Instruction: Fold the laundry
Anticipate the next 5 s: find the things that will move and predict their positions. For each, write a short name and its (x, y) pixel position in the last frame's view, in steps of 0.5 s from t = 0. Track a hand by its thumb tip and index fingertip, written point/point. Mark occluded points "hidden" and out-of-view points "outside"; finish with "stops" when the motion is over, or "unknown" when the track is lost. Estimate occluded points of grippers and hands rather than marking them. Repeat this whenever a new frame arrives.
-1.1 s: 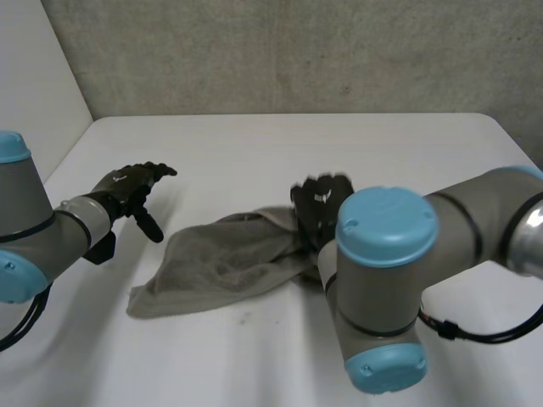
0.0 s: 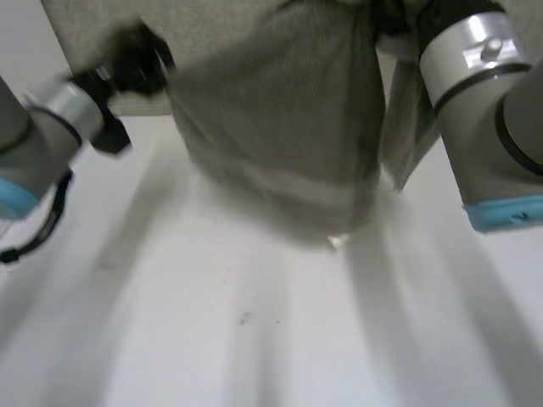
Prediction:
gray towel: (297, 119) (286, 175) (274, 231) (267, 265) (298, 241) (323, 225) (318, 223) (304, 239) (286, 226) (261, 70) (271, 233)
left black robot hand: (161, 86)/(172, 71) (166, 152)/(181, 122) (171, 217)/(189, 173) (173, 273)/(195, 214) (183, 302)/(209, 231) (236, 322)/(252, 246) (233, 278)/(241, 220) (190, 235)/(199, 202) (165, 209)/(175, 190) (150, 89)/(158, 72) (215, 263)/(226, 241)
right black robot hand: (387, 30)/(378, 10) (387, 115)/(376, 90) (387, 201)/(375, 171) (378, 257)/(366, 226) (386, 191)/(371, 159) (388, 144)/(373, 108) (382, 161)/(367, 125) (373, 212)/(357, 181) (360, 237)/(343, 213) (375, 105)/(361, 78) (370, 251)/(350, 228)

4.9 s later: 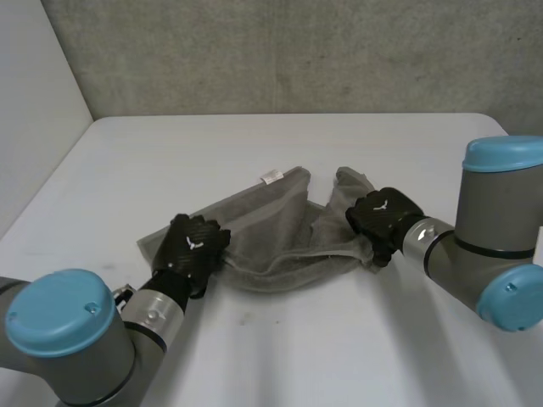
gray towel: (271, 233) (271, 232) (273, 231) (279, 231) (280, 219) (283, 203) (277, 44) (252, 205) (259, 212) (259, 218) (259, 220)
left black robot hand: (216, 264)/(227, 242) (213, 259)/(225, 237) (211, 254)/(223, 234) (211, 255)/(222, 235) (160, 189)/(179, 158) (179, 149)/(192, 124) (151, 83)/(163, 64) (178, 238)/(190, 220) (132, 242)/(146, 218) (136, 267)/(153, 235) (136, 270)/(147, 258)
right black robot hand: (373, 252)/(352, 229) (356, 249)/(341, 226) (349, 245)/(339, 221) (382, 234)/(374, 212) (444, 216)/(420, 190) (416, 151)/(403, 129) (411, 72)/(401, 46) (392, 225)/(381, 203) (427, 232)/(417, 210) (423, 237)/(411, 215) (423, 240)/(413, 218)

